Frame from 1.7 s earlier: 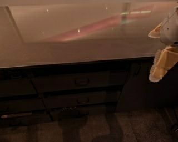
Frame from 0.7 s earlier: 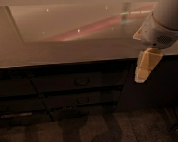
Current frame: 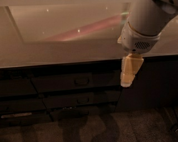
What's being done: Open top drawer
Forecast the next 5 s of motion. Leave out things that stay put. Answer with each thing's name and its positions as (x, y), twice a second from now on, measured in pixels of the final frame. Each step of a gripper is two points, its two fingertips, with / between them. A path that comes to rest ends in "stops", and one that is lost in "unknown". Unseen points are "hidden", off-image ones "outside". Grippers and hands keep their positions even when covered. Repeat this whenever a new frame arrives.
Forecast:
robot gripper: (118, 42)/(125, 86) (107, 46)/(117, 91) (101, 47)/(114, 92) (98, 46)/(115, 90) (97, 46)/(115, 90) (98, 54)/(113, 92) (97, 60)/(112, 94) (96, 64)/(111, 95) (97, 63)/(110, 96) (98, 65)/(110, 97) (101, 72)/(112, 98)

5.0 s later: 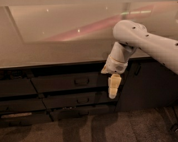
robot gripper: (101, 72)/(112, 98) (101, 72)/(112, 100) (100, 72)/(112, 102) (99, 71)/(112, 104) stops

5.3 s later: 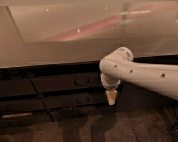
robot gripper: (101, 75)/(111, 105) (102, 76)/(112, 106) (102, 76)/(112, 105) (104, 75)/(112, 105) (105, 73)/(113, 104) (107, 71)/(113, 103) (109, 68)/(114, 98) (110, 68)/(115, 97) (110, 68)/(115, 96) (111, 69)/(114, 95) (111, 69)/(114, 94)

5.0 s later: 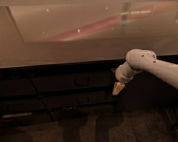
robot gripper: (111, 69)/(114, 94) (111, 69)/(112, 87) (111, 70)/(111, 83) (111, 70)/(111, 82) (111, 70)/(111, 82) (111, 70)/(111, 81) (111, 70)/(112, 80) (111, 70)/(112, 79) (112, 72)/(112, 78) (112, 74)/(112, 79) (112, 75)/(112, 80)

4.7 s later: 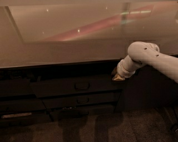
robot gripper: (112, 75)/(112, 80) (112, 75)/(113, 80) (112, 76)/(113, 81) (112, 76)/(113, 82) (112, 77)/(113, 82) (112, 77)/(113, 82) (112, 78)/(113, 83) (112, 78)/(113, 84) (112, 79)/(113, 85) stops

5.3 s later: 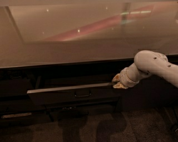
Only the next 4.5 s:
robot gripper: (112, 81)/(113, 87) (112, 82)/(113, 87) (112, 82)/(113, 88) (112, 84)/(113, 89) (112, 84)/(113, 89) (112, 84)/(113, 90) (112, 86)/(114, 91) (112, 86)/(113, 91) (112, 87)/(113, 92) (112, 87)/(113, 93)

